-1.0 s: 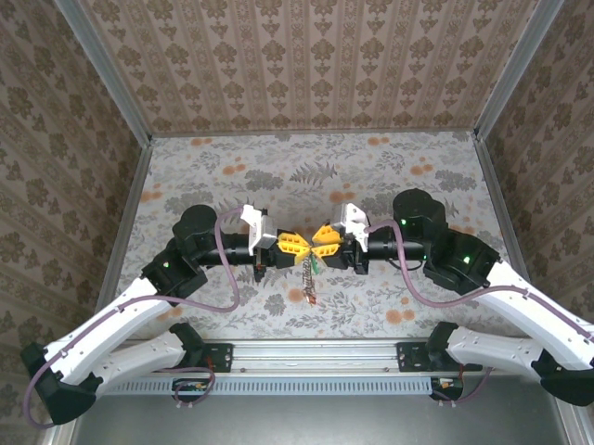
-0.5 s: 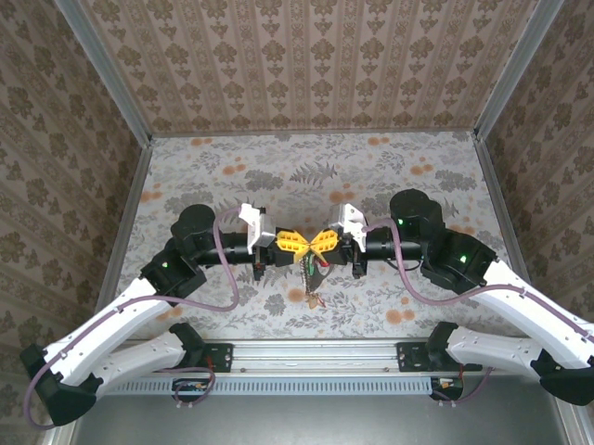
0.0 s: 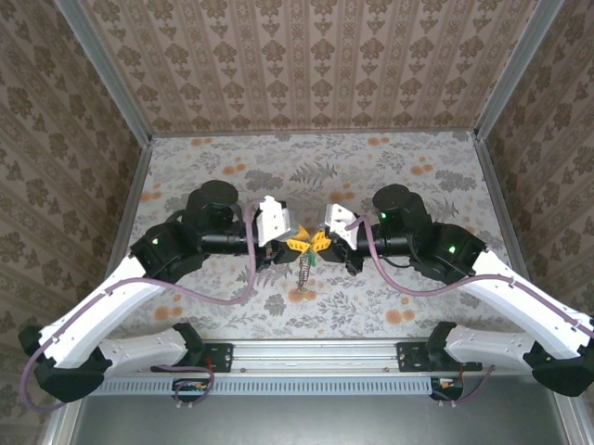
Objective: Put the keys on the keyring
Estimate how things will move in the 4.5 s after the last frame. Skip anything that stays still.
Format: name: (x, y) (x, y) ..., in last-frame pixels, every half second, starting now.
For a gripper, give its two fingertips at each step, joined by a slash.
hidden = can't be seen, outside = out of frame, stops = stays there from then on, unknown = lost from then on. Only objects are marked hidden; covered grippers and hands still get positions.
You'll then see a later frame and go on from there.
metal keyring holder with tagged keys: (304, 268) (310, 271) (313, 275) (307, 271) (296, 264) (308, 250) (314, 241) stops
robot's left gripper: (307, 238)/(309, 246) (307, 247)/(307, 248) (305, 252)/(305, 252) (299, 242)/(299, 242) (288, 243)/(288, 243) (305, 223)/(305, 223) (320, 209)/(320, 209) (304, 203)/(323, 213) (200, 212)/(235, 217) (168, 224)/(201, 219)
robot's right gripper: (311, 246)/(311, 246) (311, 248)/(311, 247) (310, 256)/(312, 242) (325, 263)/(329, 244) (327, 251)/(348, 219) (347, 233)/(376, 210) (357, 218)/(390, 204) (369, 214)/(404, 205) (392, 212)/(427, 209) (395, 216)/(427, 214)

